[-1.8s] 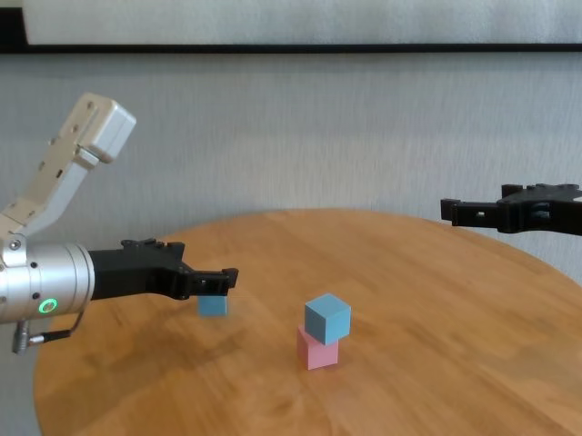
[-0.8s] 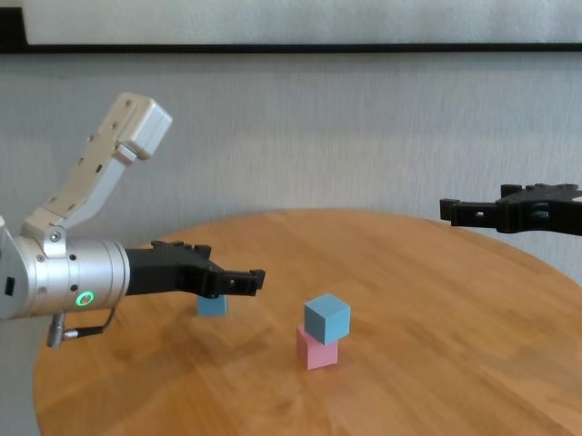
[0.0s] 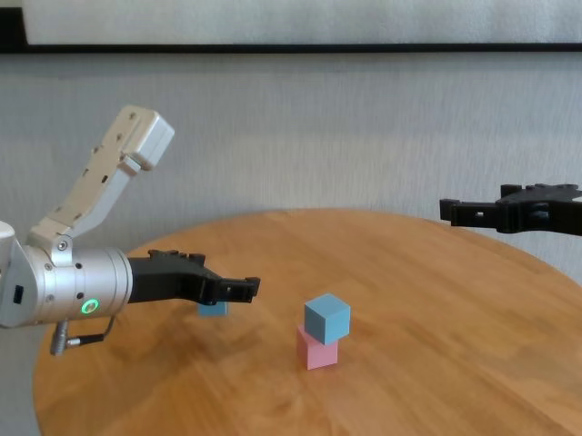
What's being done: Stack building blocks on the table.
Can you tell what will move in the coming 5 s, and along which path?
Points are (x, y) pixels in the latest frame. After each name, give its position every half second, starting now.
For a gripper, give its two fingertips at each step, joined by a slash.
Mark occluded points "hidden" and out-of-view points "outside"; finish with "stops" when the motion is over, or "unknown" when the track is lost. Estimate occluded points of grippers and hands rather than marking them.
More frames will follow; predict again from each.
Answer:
light blue cube: (212, 296) (212, 296) (212, 296) (212, 296) (212, 296) (213, 296) (213, 296) (216, 297) (216, 298) (206, 286) (214, 254)
robot's left gripper: (197, 259)/(248, 280) (193, 268)/(244, 290) (190, 276)/(241, 297) (189, 281)/(240, 302) (191, 283)/(241, 303) (190, 283)/(240, 303) (191, 283)/(238, 303) (196, 286)/(232, 302) (197, 288)/(225, 300) (192, 270)/(219, 283) (194, 232)/(223, 247)

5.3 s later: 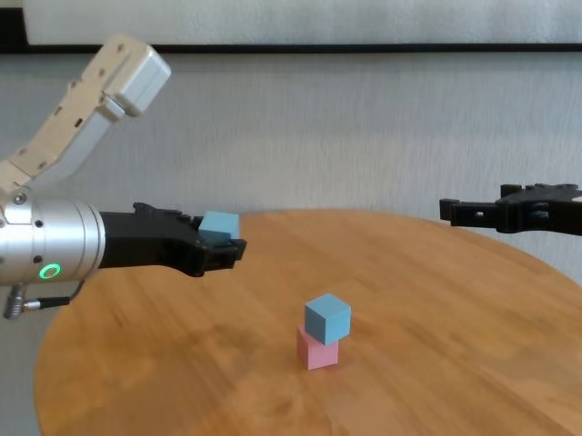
light blue cube: (218, 235) (258, 247) (298, 259) (337, 272) (345, 285) (345, 291) (342, 292) (339, 290) (336, 290) (334, 289) (331, 290)
robot's left gripper: (211, 220)/(239, 238) (258, 223)/(288, 244) (293, 245)/(322, 267) (317, 258)/(347, 281) (331, 268)/(361, 290) (330, 275)/(361, 297) (328, 277)/(358, 298) (325, 276)/(355, 296) (322, 274)/(351, 294) stops

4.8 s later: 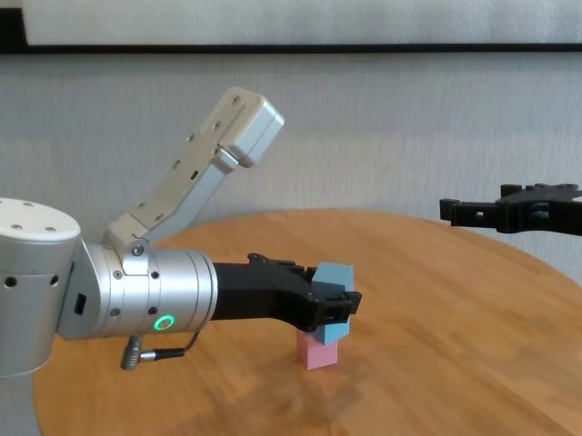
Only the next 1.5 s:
robot's left gripper: (319, 274)/(348, 294) (314, 270)/(350, 293) (307, 254)/(356, 286) (273, 205)/(328, 238)

